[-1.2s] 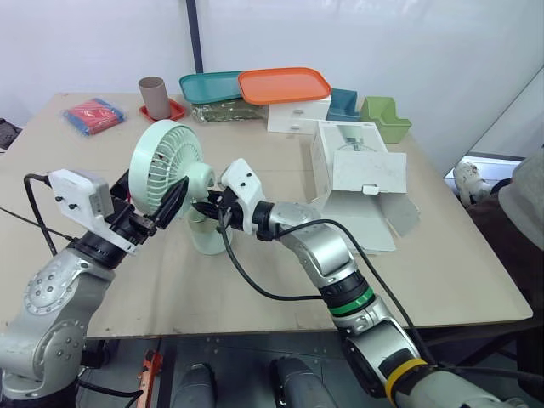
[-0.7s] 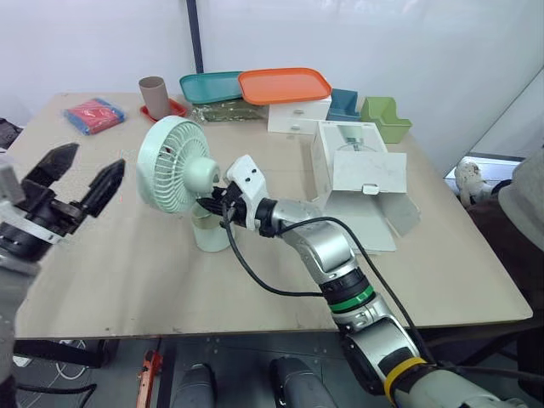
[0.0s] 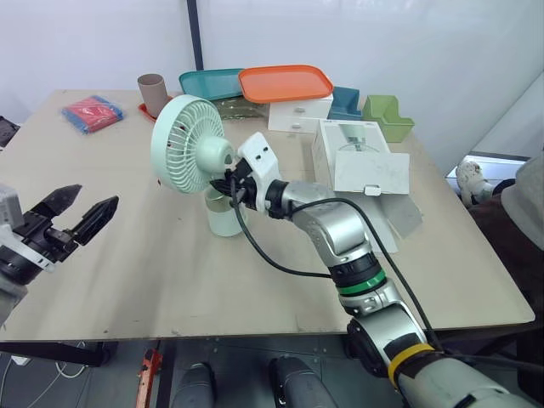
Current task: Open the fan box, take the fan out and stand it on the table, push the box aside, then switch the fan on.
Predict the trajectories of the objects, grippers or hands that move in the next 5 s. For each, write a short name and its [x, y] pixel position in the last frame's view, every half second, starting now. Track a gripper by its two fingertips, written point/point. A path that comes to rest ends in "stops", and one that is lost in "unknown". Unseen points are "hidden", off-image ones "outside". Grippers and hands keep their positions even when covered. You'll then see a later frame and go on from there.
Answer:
mint green desk fan: [198, 160] [202, 186] [205, 211] [203, 222] [204, 222] [205, 222] [205, 222] [206, 221] [206, 221] [216, 203] [226, 183]
left gripper: [82, 185]/[117, 197] [124, 216]/[146, 225] [167, 248]/[175, 253] [191, 261]/[193, 265] [197, 262]/[199, 266] [202, 263]/[204, 266] [203, 263]/[205, 266] [204, 263]/[205, 266] [204, 263]/[206, 265] [189, 248]/[192, 250] [172, 233]/[179, 237]
right gripper: [209, 183]/[217, 171] [212, 208]/[218, 194] [214, 232]/[220, 218] [213, 242]/[218, 228] [214, 242]/[218, 228] [214, 242]/[218, 228] [215, 242]/[219, 228] [215, 242]/[220, 227] [216, 241]/[220, 227] [225, 225]/[231, 212] [234, 206]/[240, 194]

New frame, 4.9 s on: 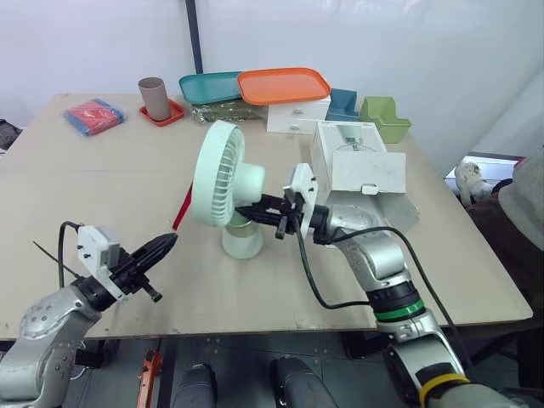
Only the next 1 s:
mint green desk fan: [227, 185] [222, 172] [216, 159]
left gripper: [174, 233]/[178, 235] [165, 234]/[183, 242] [155, 234]/[189, 249]
right gripper: [235, 209]/[241, 196] [229, 195]/[237, 183] [224, 180]/[232, 169]

